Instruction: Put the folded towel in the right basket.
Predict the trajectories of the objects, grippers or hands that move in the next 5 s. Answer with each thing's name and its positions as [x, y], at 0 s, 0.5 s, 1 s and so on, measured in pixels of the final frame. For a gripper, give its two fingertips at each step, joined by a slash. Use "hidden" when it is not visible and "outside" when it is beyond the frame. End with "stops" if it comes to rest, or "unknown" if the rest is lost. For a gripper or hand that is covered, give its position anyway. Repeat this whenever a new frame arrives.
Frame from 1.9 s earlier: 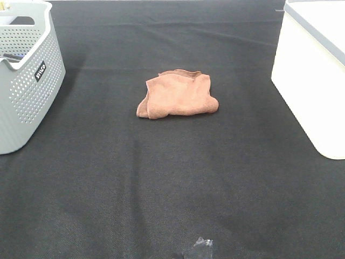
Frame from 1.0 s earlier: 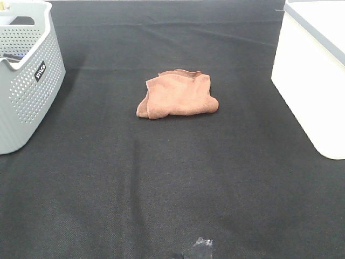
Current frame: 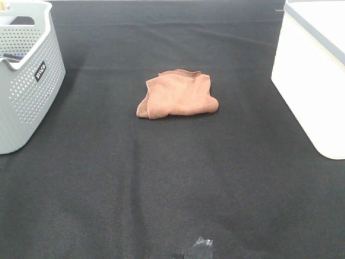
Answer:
black robot gripper: outside outside outside outside outside [284, 27]/[333, 47] [252, 42]/[294, 60] [220, 56]/[255, 74] [190, 69]/[220, 86] [179, 75]/[209, 88] [167, 81]/[199, 90]

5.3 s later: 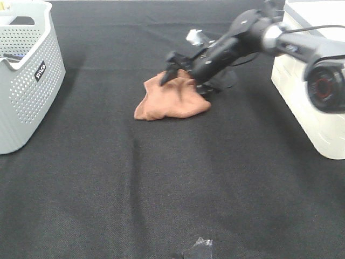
folded orange towel: [172, 97] [161, 102] [155, 109] hidden hidden hidden hidden hidden hidden hidden hidden
black robot gripper: [161, 85]/[193, 91] [156, 96]/[175, 99] [155, 107]/[163, 106] outside outside outside outside outside [318, 26]/[344, 30] outside outside

